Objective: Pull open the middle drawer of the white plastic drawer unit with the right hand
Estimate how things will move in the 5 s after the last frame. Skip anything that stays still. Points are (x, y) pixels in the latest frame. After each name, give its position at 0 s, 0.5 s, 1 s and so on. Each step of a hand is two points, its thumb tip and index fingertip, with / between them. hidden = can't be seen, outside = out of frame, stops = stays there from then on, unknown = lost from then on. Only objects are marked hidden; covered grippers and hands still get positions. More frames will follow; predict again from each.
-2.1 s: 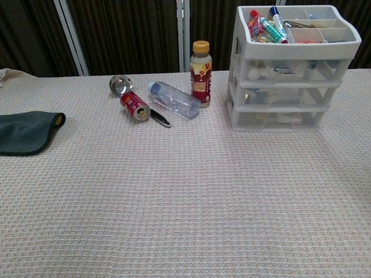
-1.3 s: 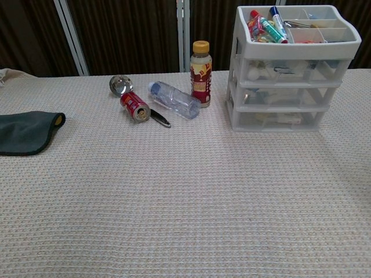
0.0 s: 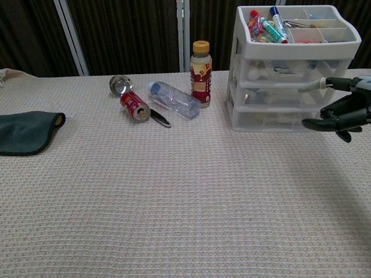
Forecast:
translucent plastic drawer: (289, 65) (289, 65) (289, 65) (289, 65) (289, 65) (289, 65) (289, 65) (288, 66) (291, 71) stops
white pouch with black cord: (297, 67) (297, 67) (297, 67) (297, 67) (297, 67) (297, 67) (296, 67) (295, 68) (298, 72) stops
small white ball: (253, 74) (253, 74) (253, 74) (253, 74) (253, 74) (253, 74) (253, 74) (251, 75) (250, 80) stops
right robot hand: (303, 122)/(299, 90) (294, 113)/(296, 85) (283, 105)/(287, 80) (277, 98)/(282, 79) (273, 94)/(275, 85) (274, 91)/(275, 84) (276, 89)/(279, 81) (271, 87)/(273, 80) (276, 94)/(275, 89) (286, 93)/(281, 84) (303, 92)/(296, 67)

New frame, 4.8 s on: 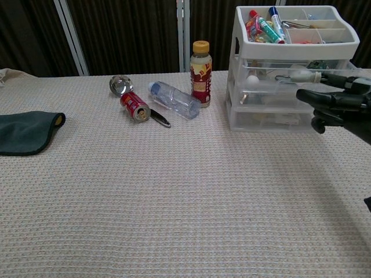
translucent plastic drawer: (293, 72) (293, 72) (293, 72) (296, 76) (301, 83) (306, 92) (308, 94) stops
white pouch with black cord: (300, 74) (300, 74) (300, 74) (303, 78) (308, 84) (313, 92) stops
small white ball: (252, 82) (252, 82) (252, 82) (253, 88) (256, 97) (260, 106) (263, 108) (278, 107) (284, 107) stops
right robot hand: (297, 94)/(289, 76) (314, 87)/(311, 50) (324, 101)/(319, 65) (327, 93)/(323, 80) (334, 94)/(330, 92) (343, 104)/(338, 103) (346, 116)/(338, 101) (346, 126)/(336, 74) (345, 96)/(335, 37) (334, 83)/(329, 44) (322, 88)/(318, 66)

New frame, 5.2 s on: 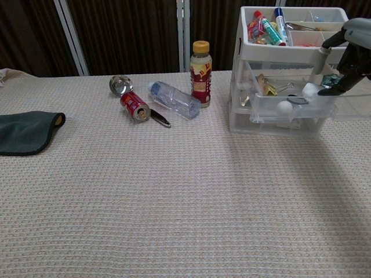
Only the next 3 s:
white pouch with black cord: (314, 94) (313, 94) (314, 97) (305, 76) (315, 71) (342, 118) (353, 169)
right robot hand: (318, 93)/(313, 76) (312, 100)/(313, 83) (311, 100)/(314, 87) (305, 75)/(304, 65) (318, 71)/(316, 60) (340, 84)/(337, 71) outside

